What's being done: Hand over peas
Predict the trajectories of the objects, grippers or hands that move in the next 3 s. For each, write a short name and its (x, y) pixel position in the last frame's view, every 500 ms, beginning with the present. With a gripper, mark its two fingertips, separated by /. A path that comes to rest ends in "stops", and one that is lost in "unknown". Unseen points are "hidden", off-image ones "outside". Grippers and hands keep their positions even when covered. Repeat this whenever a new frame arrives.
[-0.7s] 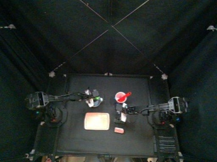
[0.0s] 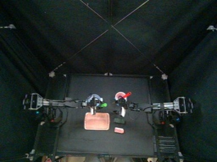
robot's right gripper: (112, 111)/(113, 104) (111, 108)/(113, 101) (109, 109)/(111, 102) (108, 109)/(109, 102) (108, 110)/(109, 103) stops

